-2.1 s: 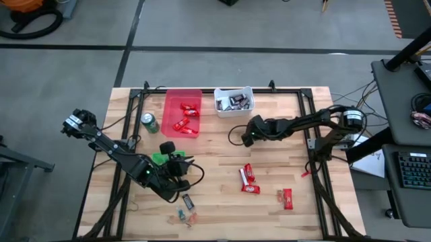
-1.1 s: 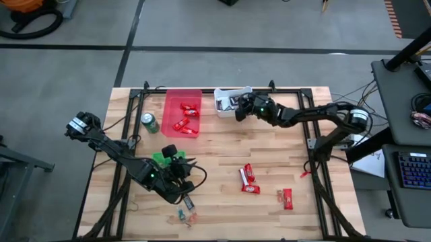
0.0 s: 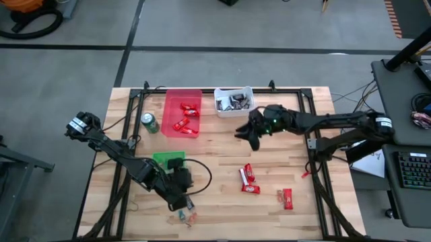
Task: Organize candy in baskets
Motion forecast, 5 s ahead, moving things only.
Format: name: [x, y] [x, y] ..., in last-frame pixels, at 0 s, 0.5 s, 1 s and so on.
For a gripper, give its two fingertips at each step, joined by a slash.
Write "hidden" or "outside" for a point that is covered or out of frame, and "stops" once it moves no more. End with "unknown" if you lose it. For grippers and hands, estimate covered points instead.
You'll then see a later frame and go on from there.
robot's left gripper: [193, 182]/[193, 184] [185, 198]/[184, 206] [181, 202]/[179, 214] [181, 202]/[179, 213] [177, 210]/[176, 211] [171, 195]/[171, 195] [159, 162]/[159, 162] [157, 162]/[158, 164] [167, 163]/[168, 169] [190, 172]/[189, 177] [190, 166]/[190, 170]
robot's right gripper: [234, 134]/[235, 129] [246, 154]/[247, 150] [247, 155]/[248, 151] [247, 154]/[248, 150] [247, 154]/[248, 150] [247, 153]/[248, 149] [247, 153]/[248, 148] [247, 153]/[248, 148] [250, 155]/[251, 152] [261, 168]/[264, 165] [254, 172]/[257, 168]

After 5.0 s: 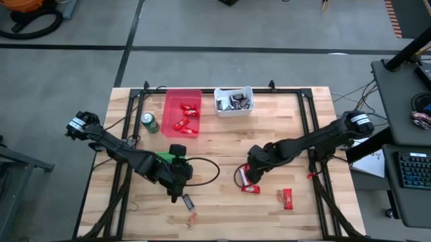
red KitKat bar: [249, 173] hidden hidden hidden [231, 150] [211, 162] [210, 165] [211, 167] [202, 153] hidden hidden
robot's left gripper: [190, 166]/[190, 170] [190, 166]/[190, 170] [190, 166]/[190, 170] [197, 180]/[197, 184] [206, 162]/[207, 168] [205, 157]/[207, 168] [212, 162]/[214, 171] [215, 165]/[216, 169] [210, 155]/[210, 157] [187, 115]/[188, 116] [178, 105]/[179, 106]
robot's right gripper: [254, 172]/[257, 168] [249, 174]/[254, 168] [250, 175]/[255, 169] [251, 166]/[251, 165] [233, 150]/[233, 150] [210, 164]/[210, 163] [210, 166]/[210, 165] [211, 168]/[211, 165] [214, 165]/[215, 155] [216, 161]/[219, 150] [218, 161]/[220, 151]

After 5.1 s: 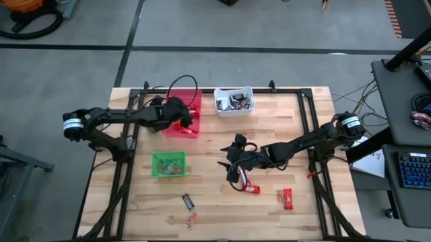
red and white KitKat bar: [243, 177] [243, 177] hidden hidden hidden hidden hidden [214, 168] [212, 165] [209, 157] hidden
robot's left gripper: [177, 105]/[178, 106] [175, 106]/[178, 108] [181, 103]/[187, 108] [200, 139]/[204, 147] [199, 142]/[203, 150] [198, 142]/[203, 150] [205, 155]/[208, 164] [213, 161]/[214, 171] [216, 166]/[217, 169] [212, 158]/[212, 159] [182, 111]/[183, 112]
robot's right gripper: [218, 161]/[220, 151] [218, 161]/[221, 151] [225, 163]/[227, 152] [241, 178]/[246, 171] [243, 181]/[248, 174] [242, 179]/[246, 174] [236, 173]/[236, 172] [215, 170]/[215, 170] [216, 171]/[216, 169] [220, 163]/[222, 155] [224, 155]/[227, 146]

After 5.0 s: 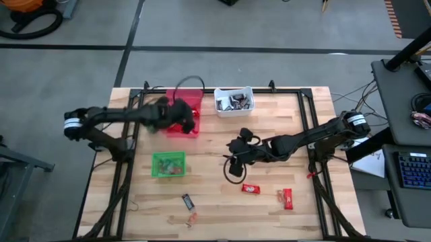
robot's left gripper: [182, 111]/[183, 112] [173, 104]/[174, 105] [168, 99]/[173, 103] [185, 114]/[190, 121] [198, 152]/[200, 161] [198, 155]/[200, 164] [198, 154]/[200, 163] [198, 153]/[200, 162] [198, 154]/[200, 163] [196, 156]/[198, 165] [184, 148]/[189, 157]
robot's right gripper: [224, 155]/[227, 146] [224, 153]/[227, 144] [224, 153]/[227, 144] [225, 153]/[228, 145] [241, 171]/[243, 163] [275, 187]/[281, 180] [274, 198]/[281, 192] [278, 199]/[282, 196] [277, 192]/[277, 192] [243, 166]/[243, 166] [201, 151]/[201, 151]

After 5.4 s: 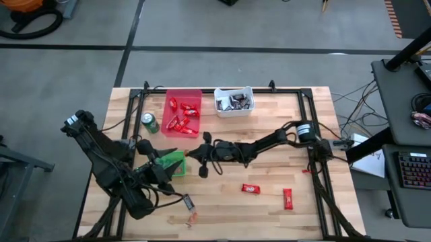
small pink wrapped candy: [186, 153] [180, 156] [173, 158] stops
dark brown chocolate bar: [188, 202] [188, 202] [188, 202] [188, 202] [188, 202] hidden hidden hidden [199, 190] [204, 178] [204, 173]
robot's left gripper: [177, 149]/[182, 159] [177, 149]/[182, 160] [177, 149]/[182, 160] [179, 167]/[182, 178] [185, 187]/[184, 197] [192, 195]/[189, 204] [188, 196]/[185, 204] [190, 197]/[189, 198] [197, 193]/[197, 193] [204, 176]/[204, 176] [205, 174]/[205, 174]
robot's right gripper: [187, 153]/[187, 153] [179, 156]/[179, 155] [180, 160]/[181, 152] [194, 162]/[194, 153] [220, 162]/[220, 153] [222, 169]/[222, 160] [222, 170]/[222, 160] [223, 170]/[223, 160] [227, 171]/[227, 162] [216, 175]/[218, 168] [209, 175]/[211, 169]

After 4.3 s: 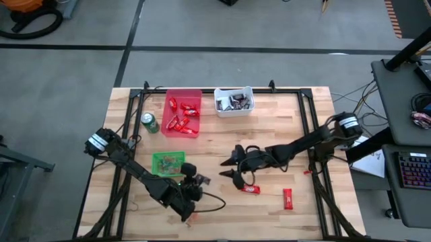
dark brown chocolate bar: [203, 179] [204, 175] [204, 173] [204, 173] [209, 166] [217, 136] [232, 101] [232, 103] stops
robot's left gripper: [202, 182]/[202, 182] [205, 175]/[205, 175] [205, 174]/[205, 174] [205, 174]/[205, 174] [201, 172]/[201, 174] [193, 171]/[193, 173] [186, 155]/[187, 157] [186, 155]/[187, 157] [187, 171]/[187, 173] [181, 197]/[182, 199] [182, 214]/[184, 217]
robot's right gripper: [220, 173]/[221, 165] [210, 174]/[212, 168] [207, 176]/[209, 170] [208, 173]/[208, 173] [211, 167]/[211, 167] [220, 139]/[220, 139] [240, 96]/[240, 96] [240, 96]/[243, 95] [239, 94]/[243, 90] [238, 101]/[243, 96] [236, 117]/[239, 111]

